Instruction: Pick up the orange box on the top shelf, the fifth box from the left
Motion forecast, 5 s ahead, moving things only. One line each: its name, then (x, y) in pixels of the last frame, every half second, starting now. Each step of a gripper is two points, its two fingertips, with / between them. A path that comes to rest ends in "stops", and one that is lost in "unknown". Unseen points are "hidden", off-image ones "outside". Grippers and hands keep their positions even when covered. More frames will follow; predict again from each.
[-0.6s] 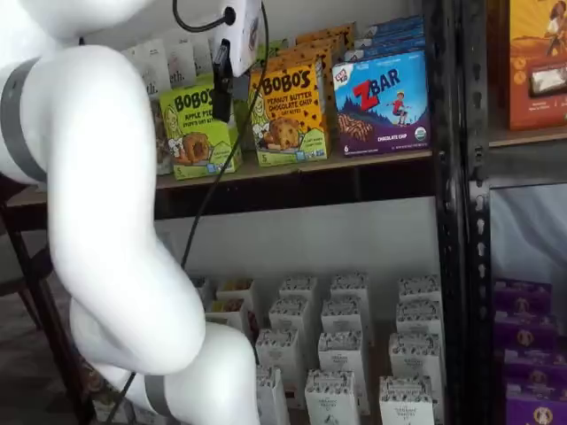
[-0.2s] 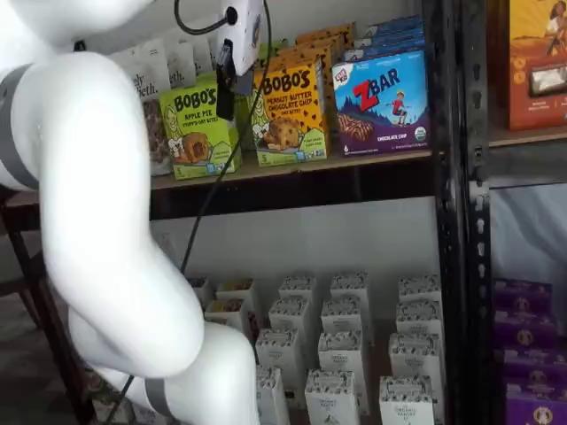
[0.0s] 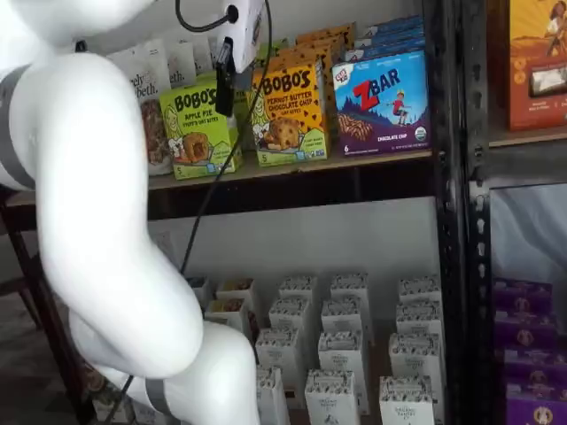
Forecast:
gripper: (227, 111)/(245, 89) (234, 87)/(253, 54) (251, 81)/(268, 44) (267, 80)/(282, 42) (271, 79)/(286, 42) (276, 79)/(289, 45) (288, 80)/(299, 48) (296, 86)/(306, 59) (300, 94)/(309, 69) (302, 99)/(311, 78) (301, 101)/(310, 80)

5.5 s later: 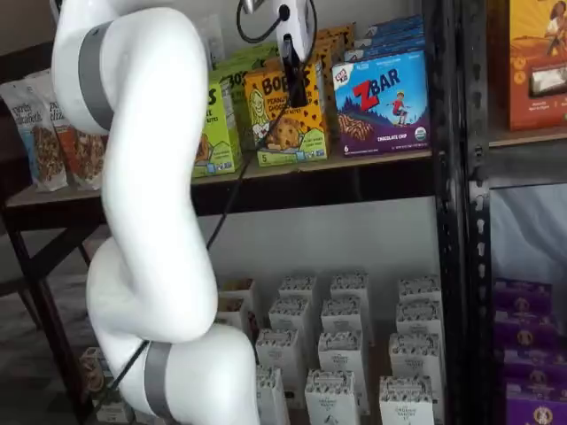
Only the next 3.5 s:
orange Bobo's peanut butter box: (288, 112) (287, 113) (287, 113) (287, 113) (286, 113) (279, 112) (271, 110) (264, 109)
gripper: (302, 103)/(311, 83) (302, 104)/(309, 89) (302, 104)/(308, 90) (301, 104)/(307, 90) (300, 103)/(305, 93) (300, 101)/(303, 94) (286, 96)/(290, 88) (277, 97)/(282, 89)

